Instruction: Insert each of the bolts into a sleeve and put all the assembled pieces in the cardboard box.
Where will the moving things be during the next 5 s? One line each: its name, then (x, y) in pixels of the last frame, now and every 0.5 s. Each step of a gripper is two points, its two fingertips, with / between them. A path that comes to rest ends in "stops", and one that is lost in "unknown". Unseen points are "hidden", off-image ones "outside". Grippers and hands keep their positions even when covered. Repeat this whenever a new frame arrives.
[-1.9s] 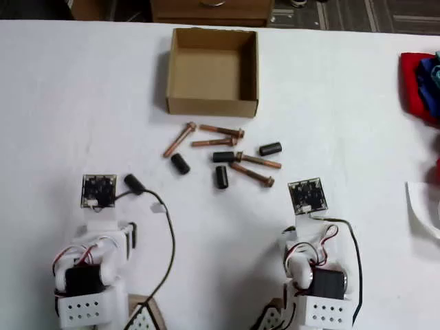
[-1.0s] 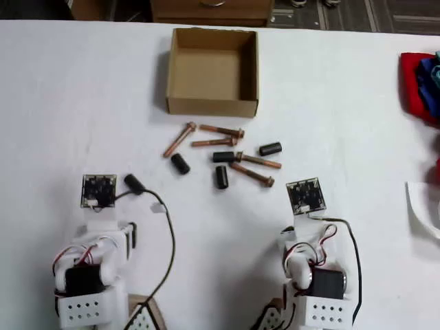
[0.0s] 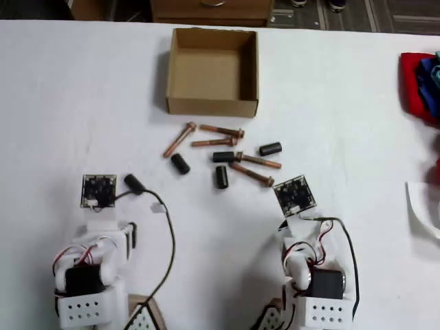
right gripper: (283, 224)/(302, 219) (282, 204)/(302, 199) (277, 182)/(298, 178) (264, 177)/(284, 172) (246, 176)/(266, 170) (226, 176)/(245, 169) (215, 178)/(235, 170) (212, 179)/(232, 172) (212, 179)/(232, 172) (212, 179)/(232, 172) (216, 181)/(234, 174)

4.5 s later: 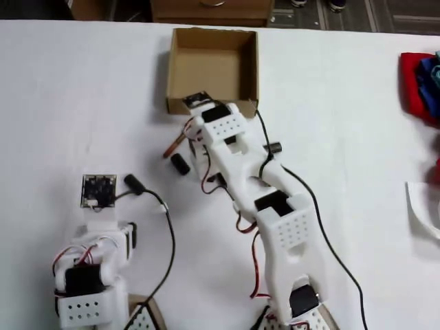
black sleeve: (221, 177) (225, 178) (228, 179) (233, 171) hidden hidden hidden hidden hidden hidden hidden
left gripper: (100, 225)/(109, 225) (100, 225)/(109, 225) (100, 225)/(109, 225) (100, 225)/(109, 225) (102, 225)/(117, 227) (108, 218)/(150, 231) (95, 196)/(140, 225) (91, 184)/(138, 205) (99, 188)/(135, 207) (98, 185)/(131, 202) (101, 156)/(136, 165)
right gripper: (212, 179)/(232, 172) (216, 181)/(234, 174) (221, 182)/(236, 177) (226, 174)/(239, 169) (266, 158)/(280, 152) (301, 179)/(315, 175) (300, 184)/(313, 179) stops

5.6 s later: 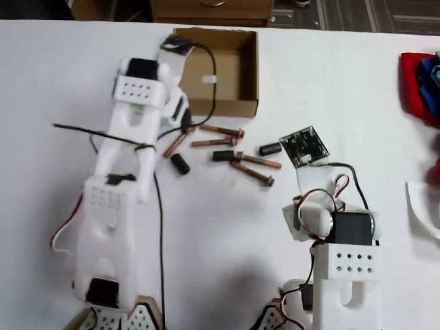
copper bolt: (179, 140) (179, 140) hidden hidden hidden hidden hidden (152, 146) (152, 146) hidden (143, 140)
left gripper: (162, 121)/(188, 129) (172, 124)/(196, 133) (164, 130)/(183, 137) (155, 136)/(169, 142) (147, 142)/(156, 146) (147, 141)/(157, 145) (146, 141)/(159, 145) (140, 144)/(162, 151) (144, 142)/(160, 150) (150, 129)/(161, 134) (148, 120)/(158, 124)
right gripper: (298, 200)/(312, 195) (298, 200)/(312, 195) (298, 200)/(312, 195) (298, 200)/(312, 195) (298, 200)/(312, 195) (298, 198)/(312, 193) (298, 196)/(311, 191) (298, 196)/(311, 191) (298, 193)/(312, 188) (299, 181)/(312, 178) (299, 169)/(313, 166)

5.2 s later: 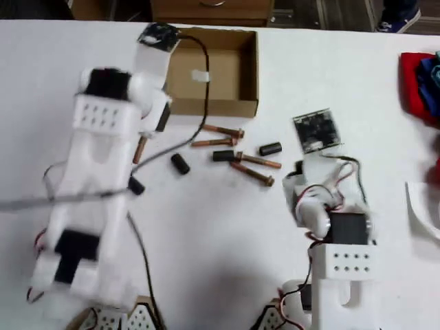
black sleeve: hidden hidden hidden (242, 152) (250, 153) (249, 153) hidden hidden hidden (257, 151) (293, 113)
copper bolt: (143, 140) (167, 135) (191, 129) (214, 124) (235, 118) (245, 122) (247, 129) (247, 140) (248, 151) (257, 148) (294, 110)
left gripper: (146, 118)/(155, 122) (166, 117)/(175, 122) (187, 116)/(195, 122) (208, 115)/(215, 122) (228, 104)/(239, 111) (239, 104)/(249, 111) (243, 113)/(254, 123) (247, 128)/(259, 143) (250, 143)/(265, 164) (196, 121)/(218, 136) (99, 156)/(130, 159)
right gripper: (299, 164)/(313, 161) (278, 161)/(291, 157) (257, 158)/(270, 154) (236, 155)/(249, 151) (243, 155)/(256, 152) (242, 155)/(256, 152) (242, 156)/(256, 152) (242, 156)/(256, 152) (242, 156)/(256, 153) (249, 152)/(264, 150) (285, 112)/(301, 111)

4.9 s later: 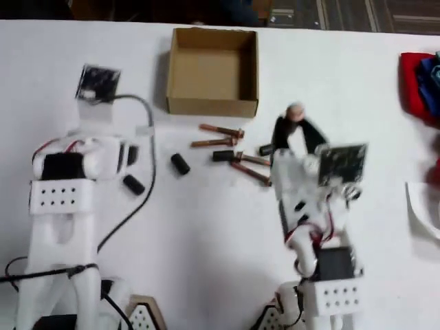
black sleeve: (293, 120) (294, 82) hidden hidden hidden hidden (244, 84) hidden (244, 84) stops
copper bolt: (294, 118) (294, 80) (270, 73) (247, 66) hidden hidden (243, 84) hidden (243, 84) stops
left gripper: (102, 151)/(133, 155) (86, 177)/(117, 175) (91, 180)/(121, 179) (95, 182)/(126, 183) (96, 183)/(126, 184) (96, 183)/(126, 184) (96, 183)/(126, 184) (96, 183)/(126, 184) (65, 192)/(94, 181) (62, 194)/(89, 180) (68, 191)/(95, 179)
right gripper: (284, 120)/(301, 118) (287, 82)/(301, 81) (265, 76)/(278, 75) (242, 71)/(254, 70) (236, 77)/(251, 74) (237, 76)/(254, 73) (239, 73)/(258, 71) (214, 100)/(234, 94) (170, 149)/(187, 139) (170, 165)/(186, 156) (185, 152)/(197, 146)

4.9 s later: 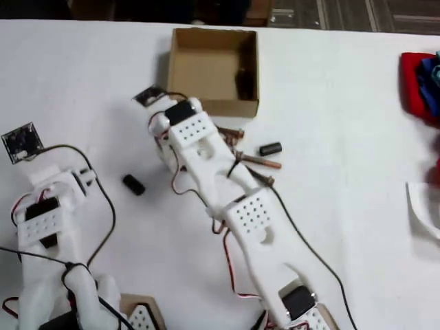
left gripper: (62, 194)/(89, 180) (90, 177)/(120, 176) (148, 152)/(171, 165) (219, 143)/(235, 166) (254, 151)/(265, 179) (254, 164)/(264, 190) (254, 165)/(257, 179) (257, 168)/(258, 180) (255, 169)/(255, 178) (235, 160)/(241, 168) (227, 163)/(242, 177)
right gripper: (173, 161)/(184, 154) (232, 117)/(246, 113) (296, 130)/(310, 129) (333, 159)/(346, 161) (367, 171)/(379, 177) stops

